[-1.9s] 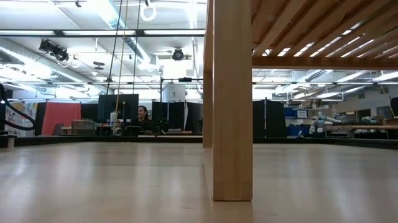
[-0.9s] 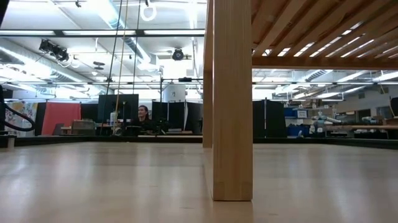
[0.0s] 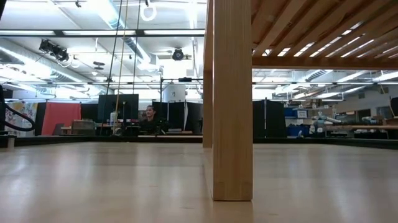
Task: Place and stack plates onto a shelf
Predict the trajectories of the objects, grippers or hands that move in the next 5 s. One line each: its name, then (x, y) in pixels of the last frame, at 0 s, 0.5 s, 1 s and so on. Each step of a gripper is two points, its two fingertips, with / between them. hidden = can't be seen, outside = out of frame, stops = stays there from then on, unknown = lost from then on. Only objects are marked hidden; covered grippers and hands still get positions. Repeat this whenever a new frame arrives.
robot's right gripper: outside/(274, 0) outside/(274, 1) outside/(274, 1) outside/(274, 0) outside outside/(300, 2) outside/(313, 4) outside outside outside outside

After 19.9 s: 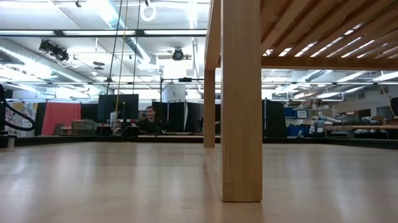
robot's right gripper: outside outside outside outside outside outside outside outside/(351, 3) outside outside outside

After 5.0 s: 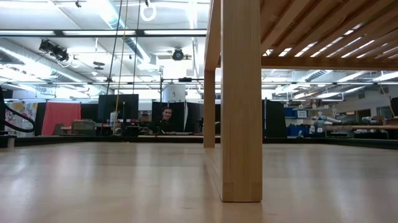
robot's left gripper: outside outside outside outside outside outside outside (102, 20)/(99, 13) (100, 36)/(100, 31) (101, 56)/(101, 52) (101, 56)/(101, 51)

